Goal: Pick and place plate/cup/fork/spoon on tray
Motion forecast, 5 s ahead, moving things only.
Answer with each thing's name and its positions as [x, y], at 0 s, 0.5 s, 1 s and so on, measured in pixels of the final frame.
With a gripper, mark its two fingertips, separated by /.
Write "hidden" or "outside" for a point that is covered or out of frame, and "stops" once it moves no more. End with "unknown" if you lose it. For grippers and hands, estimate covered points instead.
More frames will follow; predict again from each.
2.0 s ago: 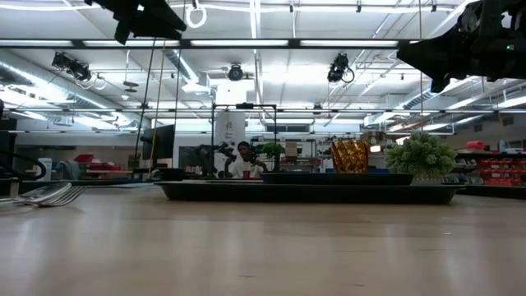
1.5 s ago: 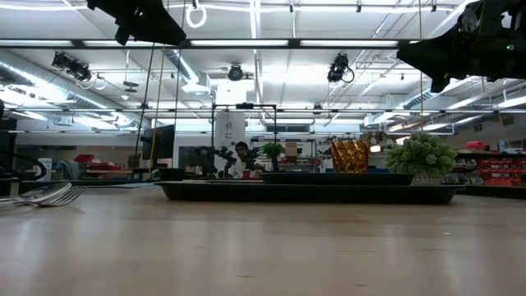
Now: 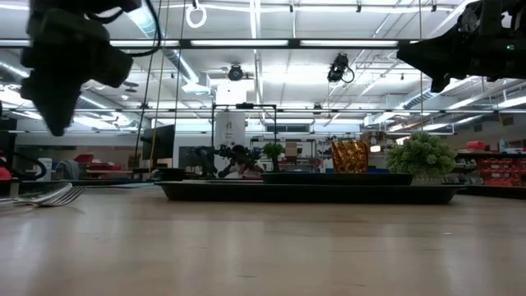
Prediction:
metal fork with red handle: [18, 200] [18, 200] [18, 200] [19, 200] [21, 201] [31, 195] [93, 155] [180, 139] [236, 154] [234, 171] [233, 184]
robot's left gripper: [60, 135]/[66, 127] [1, 171]/[17, 166] [18, 185]/[37, 186] outside/[12, 202] outside/[5, 217] outside [87, 147]/[89, 147] [200, 148]/[202, 148] [237, 150]/[239, 150] [233, 185]/[235, 185] [225, 187]/[236, 186]

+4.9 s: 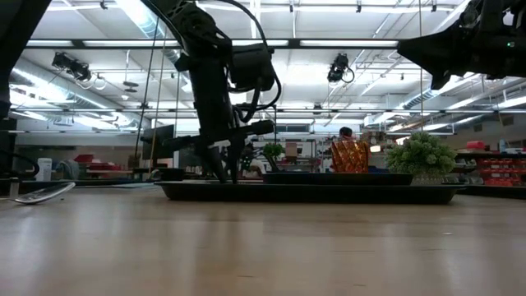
metal spoon with wooden handle: [10, 199] [10, 199] [10, 199] [10, 199] [10, 199] [12, 199] [14, 198] [25, 187] [43, 167] [78, 150] [160, 153]
robot's left gripper: [227, 187]/[235, 186] [183, 150]/[195, 148] [42, 138]/[42, 139] outside/[1, 161] outside outside outside outside outside/[0, 188] [76, 152]/[83, 151] [193, 140]/[200, 137]

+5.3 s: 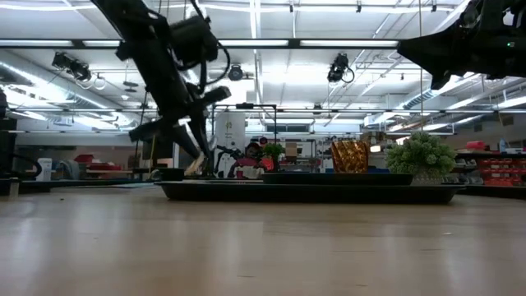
metal spoon with wooden handle: [201, 159] [214, 177] [213, 183] stops
robot's left gripper: [202, 158]/[208, 155] [212, 182]/[219, 180] [203, 190]/[210, 188] [198, 187]/[212, 184] [234, 150]/[240, 146] [247, 136]/[252, 132] [263, 116]/[271, 108] [257, 19]/[259, 12] [176, 37]/[173, 29] [147, 60]/[142, 53] [133, 85]/[127, 80]

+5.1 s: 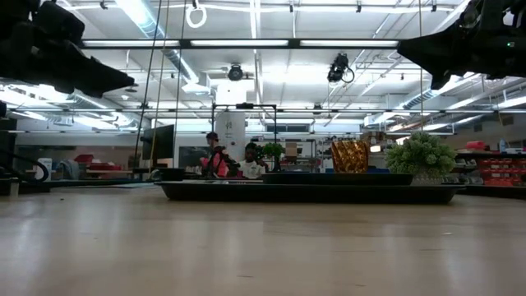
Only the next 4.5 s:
robot's right gripper: [403, 61]/[401, 65] [403, 60]/[401, 65] [403, 61]/[401, 65] [410, 91]/[408, 94] [409, 87]/[407, 90] stops

